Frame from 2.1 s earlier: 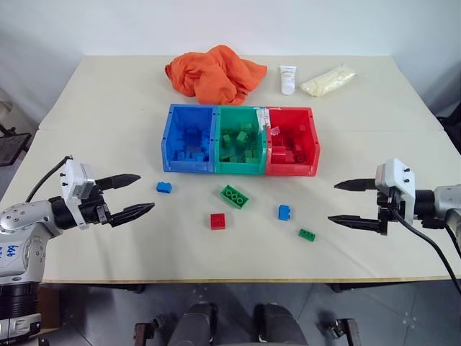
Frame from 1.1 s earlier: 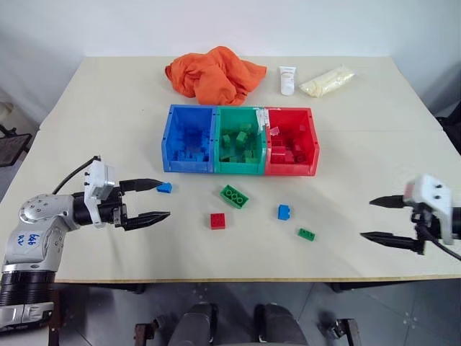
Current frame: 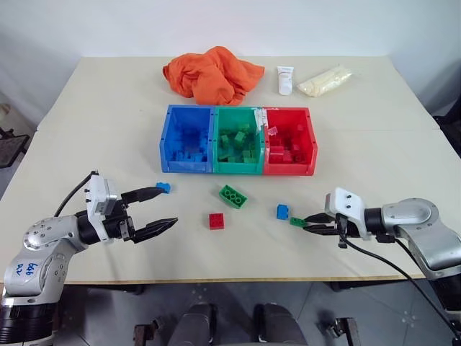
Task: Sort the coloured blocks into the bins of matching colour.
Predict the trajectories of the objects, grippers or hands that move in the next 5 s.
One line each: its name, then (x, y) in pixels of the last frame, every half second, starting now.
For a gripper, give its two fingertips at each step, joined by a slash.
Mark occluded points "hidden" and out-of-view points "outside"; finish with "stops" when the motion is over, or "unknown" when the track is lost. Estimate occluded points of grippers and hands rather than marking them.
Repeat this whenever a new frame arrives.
small green block: (298, 223) (294, 168) (237, 132) (232, 141) (235, 140) (238, 140) (236, 140) (230, 140) hidden (230, 140) (228, 141)
blue square block: (282, 212) (282, 212) (282, 212) (281, 212) (284, 211) (285, 211) (277, 199) (235, 149) (177, 128) (181, 132) (181, 134)
left gripper: (165, 190)/(178, 219) (166, 187)/(180, 216) (169, 181)/(184, 209) (168, 179)/(184, 207) (165, 178)/(178, 206) (169, 175)/(182, 204) (166, 176)/(180, 205) (165, 175)/(180, 204) (164, 174)/(180, 204) (164, 177)/(180, 205) (160, 182)/(174, 212)
right gripper: (304, 220)/(303, 228) (300, 167)/(297, 175) (243, 130)/(240, 140) (275, 138)/(268, 169) (321, 199)/(317, 229) (276, 198)/(272, 224) (267, 192)/(264, 206) (226, 141)/(220, 156) (183, 125)/(174, 142) (238, 157)/(233, 187) (261, 184)/(258, 214)

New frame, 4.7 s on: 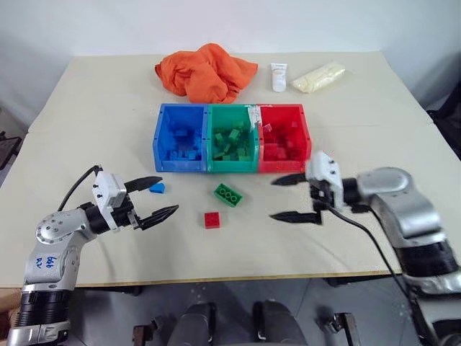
large green block: (228, 195) (228, 195) (228, 195) (228, 191) (227, 169) (226, 148) stops
red square block: (212, 220) (212, 220) (212, 220) (212, 221) (212, 221) (212, 221) (214, 220) (214, 220) (214, 220) (220, 200) (259, 140)
left gripper: (163, 178)/(179, 206) (159, 185)/(171, 216) (154, 192)/(164, 226) (153, 195)/(161, 231) (157, 192)/(165, 226) (160, 188)/(168, 222) (159, 191)/(167, 225) (157, 197)/(164, 231) (154, 203)/(161, 237) (154, 200)/(161, 234) (157, 193)/(166, 226)
right gripper: (271, 183)/(269, 216) (255, 184)/(250, 213) (239, 185)/(231, 211) (229, 180)/(220, 201) (234, 148)/(222, 173) (240, 115)/(225, 145) (237, 147)/(228, 177) (222, 176)/(217, 207) (207, 204)/(206, 236) (213, 190)/(211, 208) (258, 133)/(248, 144)

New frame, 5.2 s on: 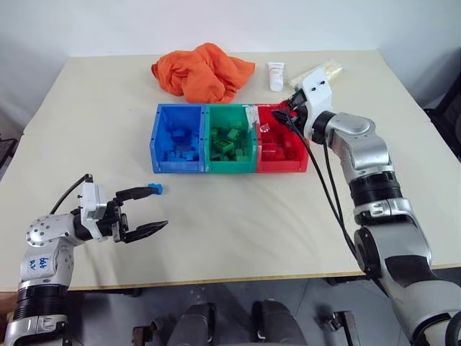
small green block: (226, 141) (227, 141) (229, 141) (233, 141) (234, 140) (235, 140) (236, 140) (237, 140) (239, 140) (240, 140) (236, 140)
blue square block: (178, 135) (179, 135) (181, 134) (186, 134) (186, 134) (187, 133) (188, 133) (189, 133) (192, 133) (192, 133) (188, 133)
large green block: (223, 146) (225, 146) (226, 146) (230, 146) (231, 145) (232, 145) (233, 145) (233, 145) (236, 145) (236, 145) (232, 145)
red square block: (282, 110) (282, 118) (282, 127) (285, 134) (286, 134) (287, 134) (287, 134) (289, 134) (292, 134) (292, 134) (287, 134)
small blue block: (155, 189) (156, 189) (157, 188) (161, 187) (162, 187) (162, 186) (163, 186) (164, 185) (182, 128) (196, 141) (192, 141)
left gripper: (158, 190)/(168, 222) (143, 196)/(159, 224) (128, 202)/(150, 225) (99, 221)/(129, 239) (123, 203)/(148, 221) (147, 185)/(168, 203) (161, 174)/(179, 192) (169, 178)/(177, 187) (187, 120)/(196, 130) (192, 108)/(213, 129) (164, 137)/(179, 164)
right gripper: (285, 102)/(271, 112) (292, 130)/(283, 147) (299, 157)/(296, 182) (303, 174)/(305, 205) (298, 175)/(300, 206) (292, 176)/(294, 208) (291, 175)/(292, 208) (292, 177)/(292, 208) (294, 176)/(292, 209) (297, 177)/(294, 210) (305, 169)/(300, 201)

